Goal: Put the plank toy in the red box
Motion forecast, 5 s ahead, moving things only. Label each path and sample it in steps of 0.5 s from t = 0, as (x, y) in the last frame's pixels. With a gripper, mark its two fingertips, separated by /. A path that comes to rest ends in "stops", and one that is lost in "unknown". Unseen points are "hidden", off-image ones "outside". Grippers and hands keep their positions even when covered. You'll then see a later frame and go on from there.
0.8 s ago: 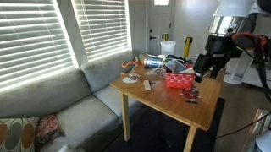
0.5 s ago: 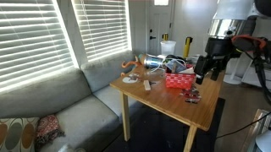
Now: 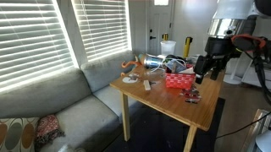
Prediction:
small wooden plank: (147, 85) (147, 85) (147, 85) (147, 85) (147, 85) (147, 85) (148, 85) (152, 81) (157, 73) (162, 66) (169, 64)
gripper: (212, 79)/(198, 83) (188, 79)/(170, 80) (168, 78)/(149, 78) (166, 78)/(147, 79) (165, 78)/(148, 80) (161, 84)/(144, 85) (157, 87)/(144, 88) (152, 87)/(147, 87) (152, 84)/(147, 84) (163, 69)/(157, 69) (177, 57)/(171, 57)

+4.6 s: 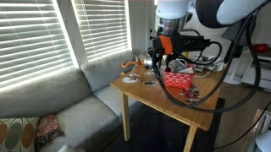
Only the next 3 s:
small wooden plank: (163, 64) (171, 64) (178, 65) (184, 65) (186, 67) (187, 69) (188, 71)
gripper: (165, 66)/(159, 66) (180, 56)/(174, 57) (188, 59)/(182, 59) (189, 60)/(179, 61) (195, 57)/(176, 57) (210, 56)/(190, 57) (213, 56)/(193, 58)

